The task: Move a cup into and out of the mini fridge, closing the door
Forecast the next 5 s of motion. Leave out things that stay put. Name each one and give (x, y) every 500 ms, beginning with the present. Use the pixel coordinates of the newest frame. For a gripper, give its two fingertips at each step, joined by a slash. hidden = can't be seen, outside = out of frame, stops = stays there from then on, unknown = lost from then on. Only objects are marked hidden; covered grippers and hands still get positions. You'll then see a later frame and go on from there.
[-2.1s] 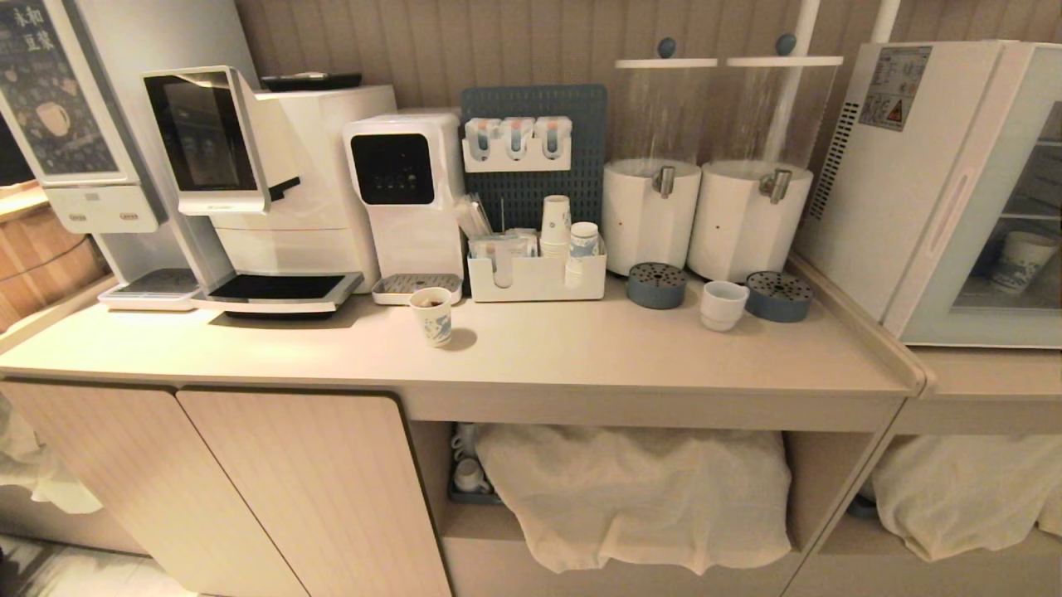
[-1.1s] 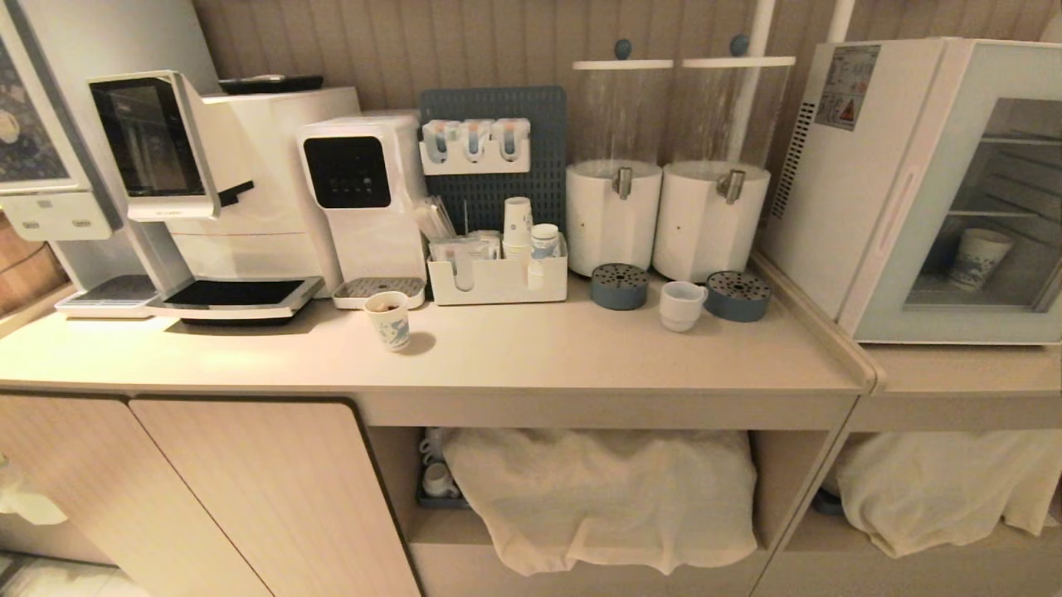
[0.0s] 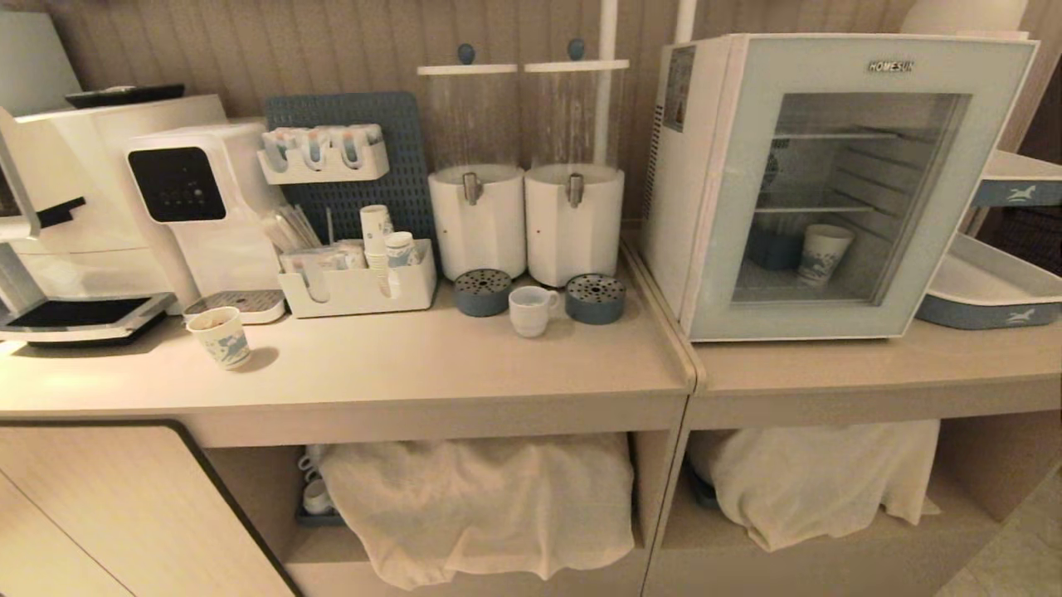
mini fridge glass door: (848, 196) (768, 194) (684, 194) (600, 195) (516, 199) (496, 202) (489, 209) (481, 217) stops
white ceramic cup: (531, 310) (464, 315) (396, 319) (327, 325) (259, 332) (241, 337) (220, 355) (195, 376) (184, 386) stops
robot's left gripper: outside outside outside outside outside outside outside outside outside outside (249, 224)/(251, 223)

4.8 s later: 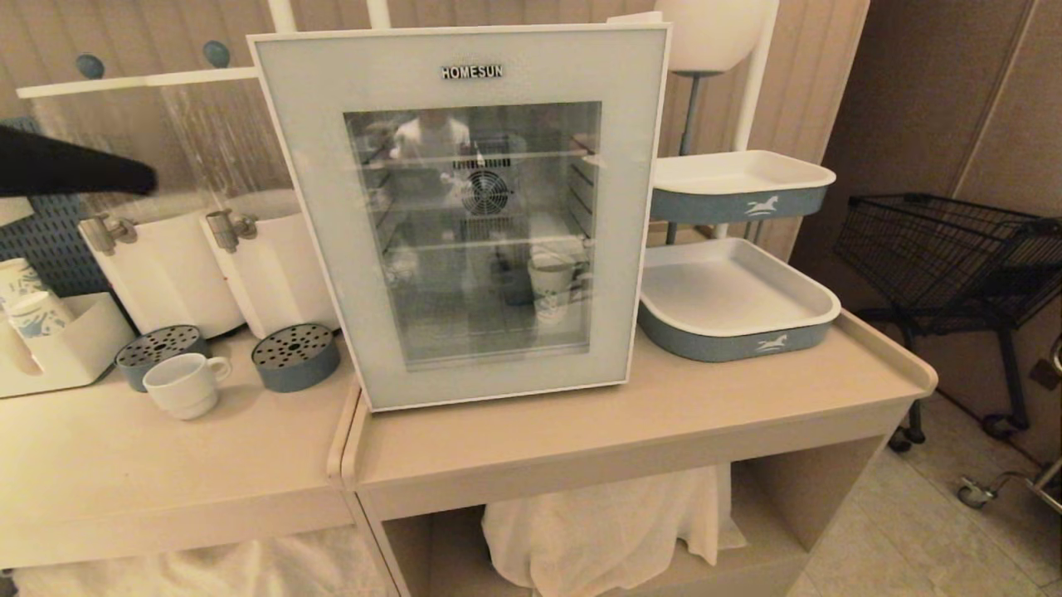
robot's left gripper: (158, 162)/(161, 161) (212, 240)/(208, 238) (223, 265)/(208, 285) (280, 288)/(288, 319) (279, 273)/(288, 307) (309, 276)/(306, 308) (323, 278)/(322, 311) (325, 279)/(328, 312) (333, 282)/(328, 310) (339, 286)/(325, 312) (338, 285)/(316, 315)

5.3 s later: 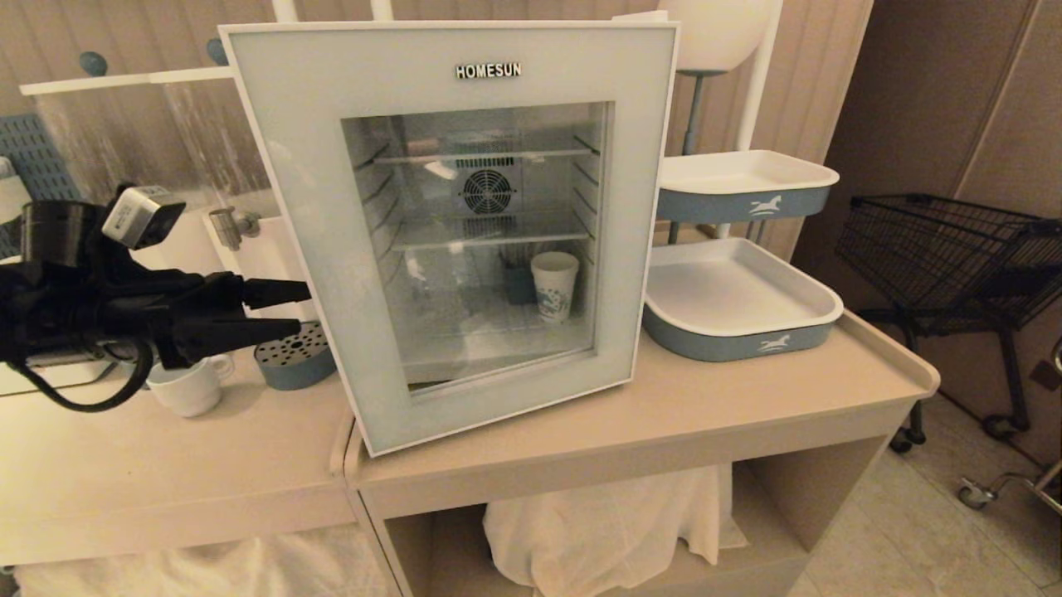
mini fridge glass door: (471, 231) (528, 254) (838, 298) (838, 246) (805, 213) (790, 205) stops
robot's left gripper: (333, 284)/(305, 321) (315, 292)/(187, 384) (10, 435)/outside (18, 263)/outside outside outside outside stops

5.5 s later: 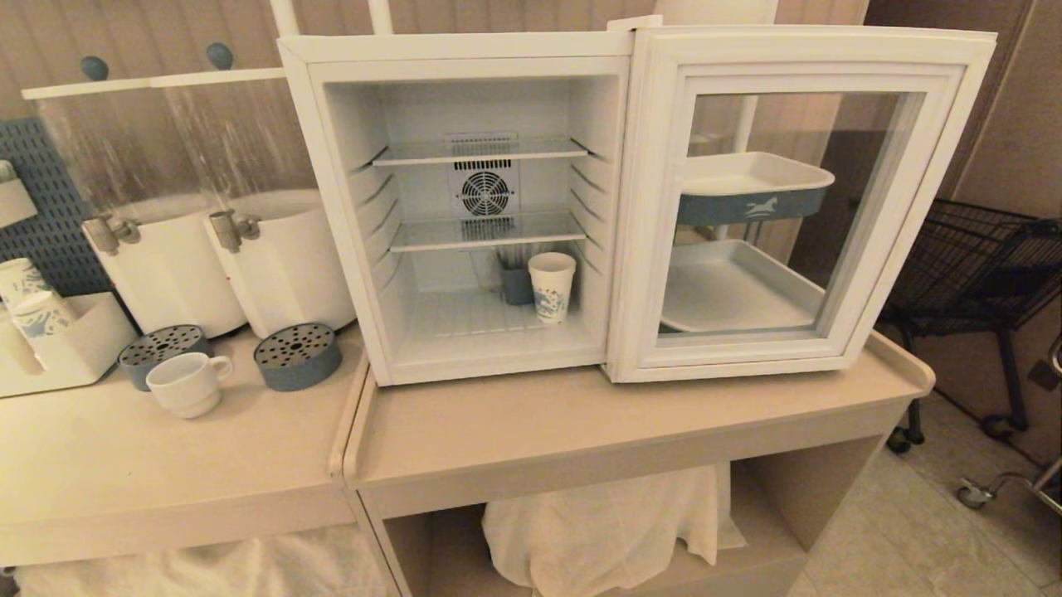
mini fridge glass door: (788, 204) (788, 204) (796, 205) (827, 207) (879, 211) (925, 214) (966, 224) (1003, 249) (1030, 315) hidden hidden
white ceramic cup: (186, 385) (186, 385) (193, 382) (219, 374) (270, 355) (337, 349) (415, 342) (488, 337) (559, 334) (625, 337) (659, 348)

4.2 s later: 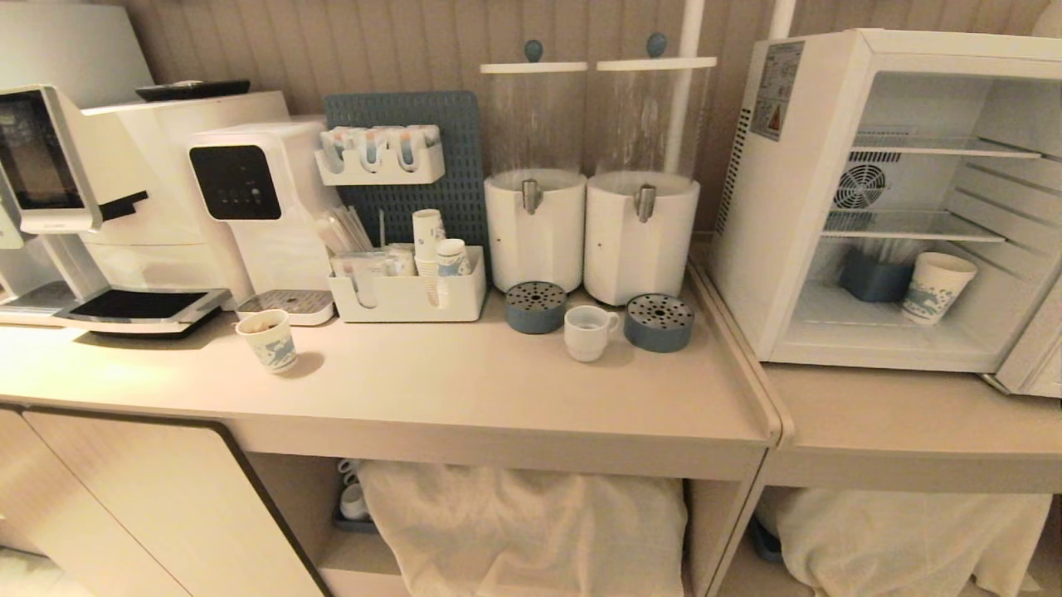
white ceramic cup: (587, 333) (650, 340) (664, 355) stops
robot's right gripper: outside outside outside outside outside (853, 333)/(888, 337) (740, 372)/(746, 368) (728, 420)/(729, 419) (731, 438)/(732, 437) (710, 435)/(738, 417) (675, 407)/(715, 385)

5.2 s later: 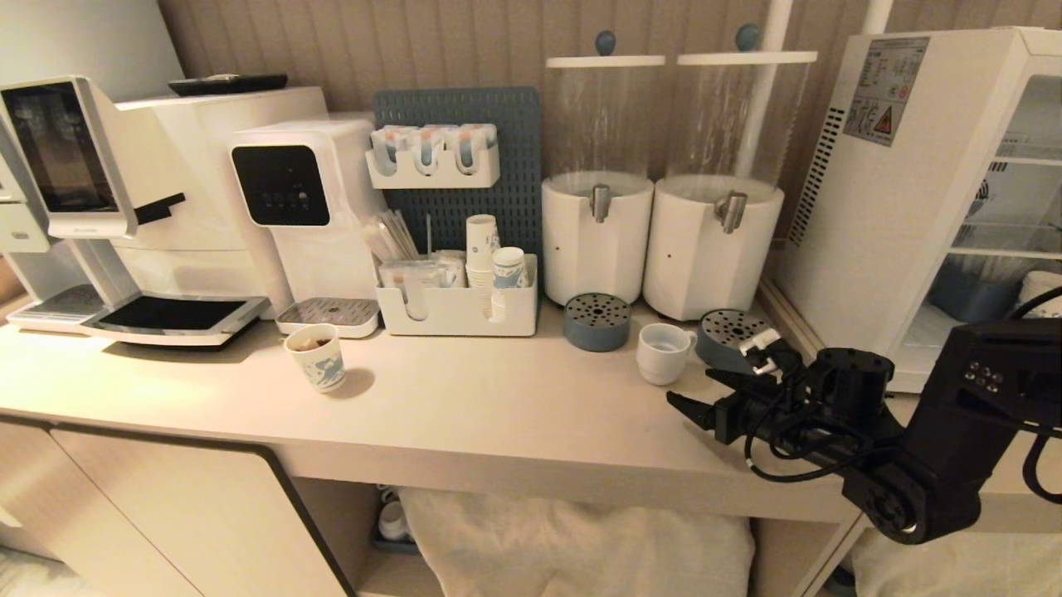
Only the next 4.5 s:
robot's right gripper: (670, 406)/(713, 383) (660, 406)/(706, 381) (650, 397)/(698, 374) (641, 397)/(688, 372) (641, 386)/(689, 362) (639, 377)/(688, 354) (635, 372)/(684, 350) (635, 377)/(684, 353) (635, 372)/(684, 349) (640, 368)/(678, 350)

